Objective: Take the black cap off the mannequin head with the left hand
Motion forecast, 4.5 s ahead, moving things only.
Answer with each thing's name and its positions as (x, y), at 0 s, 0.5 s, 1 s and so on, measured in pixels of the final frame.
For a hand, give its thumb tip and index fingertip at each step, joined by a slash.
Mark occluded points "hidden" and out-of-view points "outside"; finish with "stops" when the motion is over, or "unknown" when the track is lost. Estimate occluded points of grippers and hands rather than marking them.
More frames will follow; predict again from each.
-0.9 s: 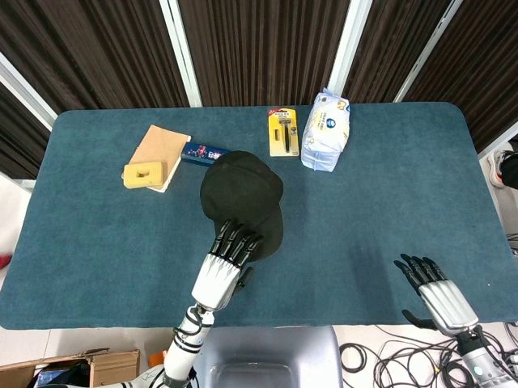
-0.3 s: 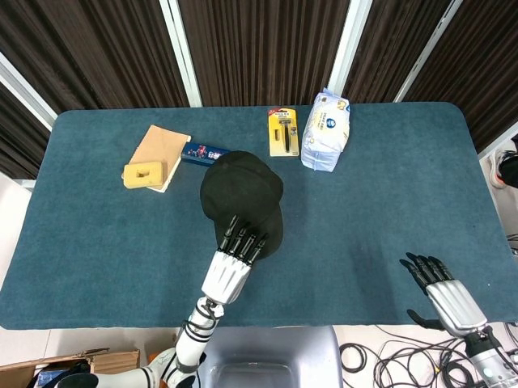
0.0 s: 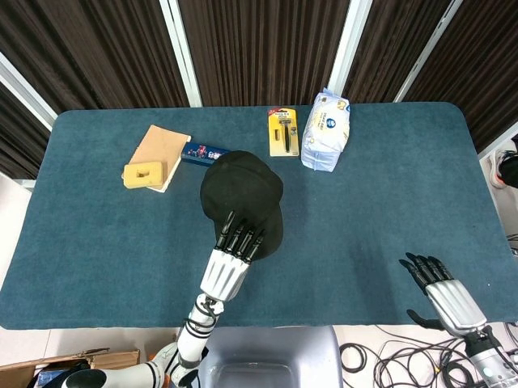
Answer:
black cap: (242, 205) (239, 200) (245, 205) (249, 192) (235, 169) (192, 157) (163, 187) (153, 212) (153, 231) (156, 246)
left robot hand: (253, 252)/(265, 231) (248, 245)/(257, 234) (255, 251)/(264, 245) (258, 238)/(268, 234) (245, 218)/(254, 213) (207, 205)/(216, 200) (182, 225)/(191, 221) (181, 245)/(192, 235) (178, 263)/(189, 246) (159, 305)/(174, 268)

